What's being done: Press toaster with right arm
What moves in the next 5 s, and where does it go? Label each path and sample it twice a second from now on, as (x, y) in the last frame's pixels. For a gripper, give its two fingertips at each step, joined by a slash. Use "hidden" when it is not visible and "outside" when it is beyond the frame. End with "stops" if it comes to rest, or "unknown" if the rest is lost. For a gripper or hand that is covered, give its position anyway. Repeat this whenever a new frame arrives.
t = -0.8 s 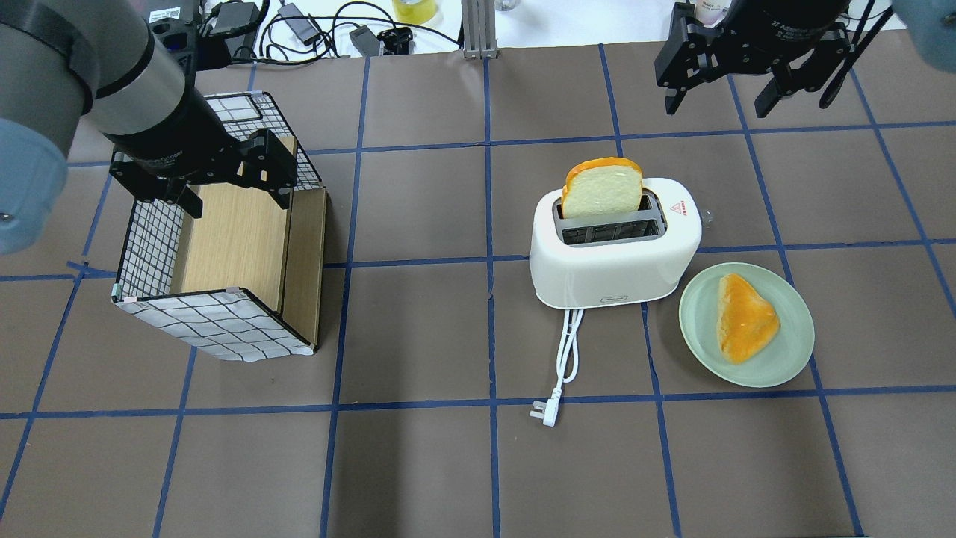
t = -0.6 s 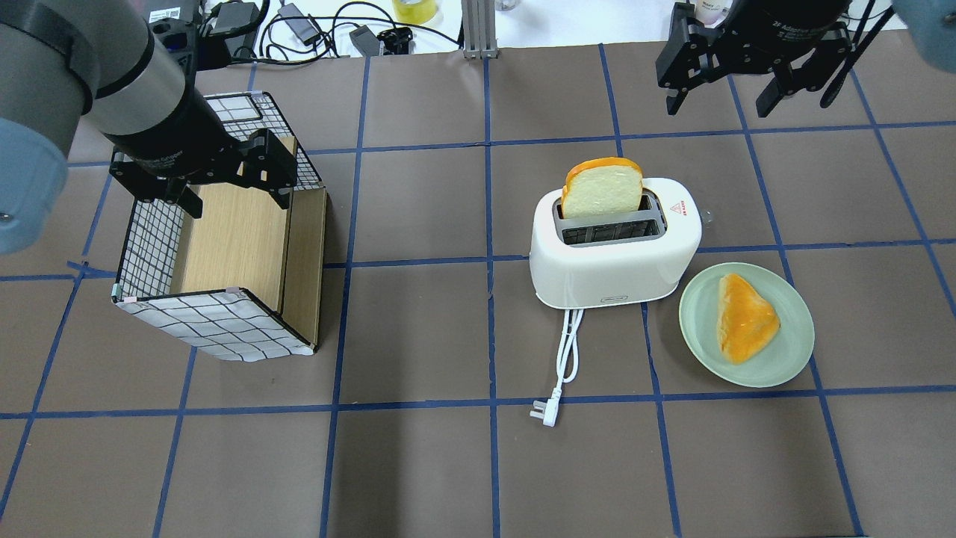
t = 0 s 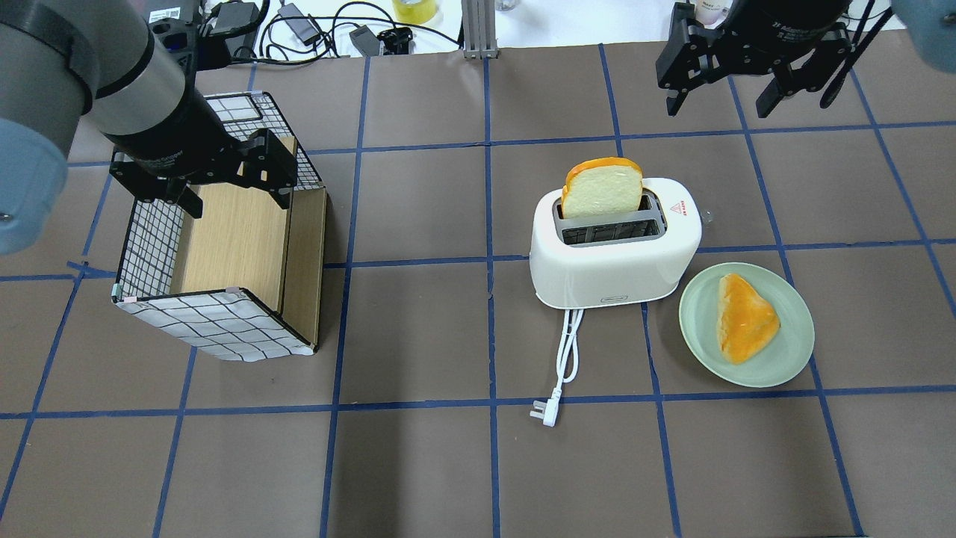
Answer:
robot's right gripper: (673, 109)/(755, 111) (695, 113)/(777, 107) (775, 131)/(822, 125) (760, 171)/(760, 171) (735, 188)/(736, 188) (705, 181)/(706, 181) (701, 190)/(701, 190) (700, 206)/(700, 206) (699, 213)/(699, 213) (701, 215)/(701, 215) (708, 208)/(708, 208)

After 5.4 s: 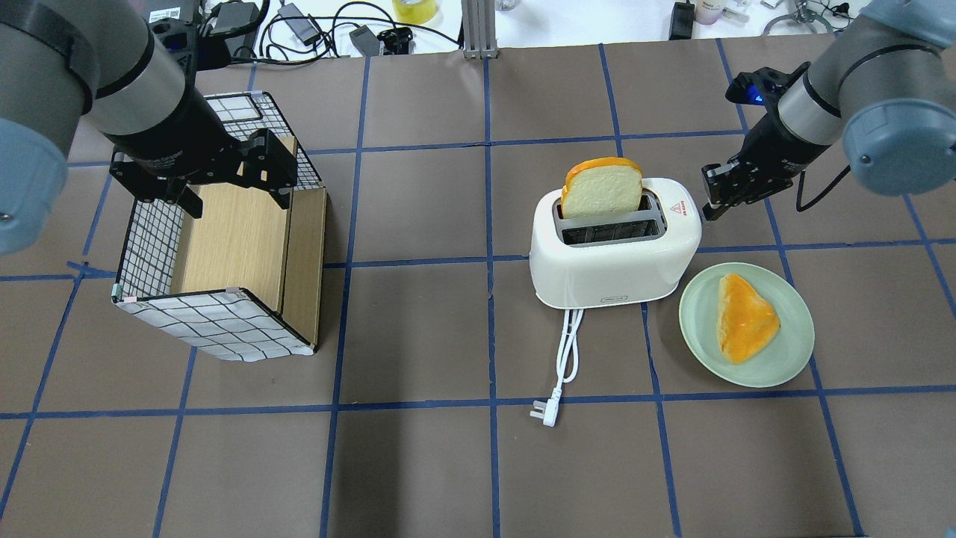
robot's right gripper: (708, 214)/(708, 214) (705, 219)/(706, 219) (701, 224)/(701, 224) (698, 221)/(699, 221) (699, 218)/(699, 219) (718, 192)/(718, 192) (774, 134)/(776, 135) (810, 69)/(855, 66) (736, 45)/(820, 47) (693, 71)/(776, 71) (676, 97)/(756, 92)

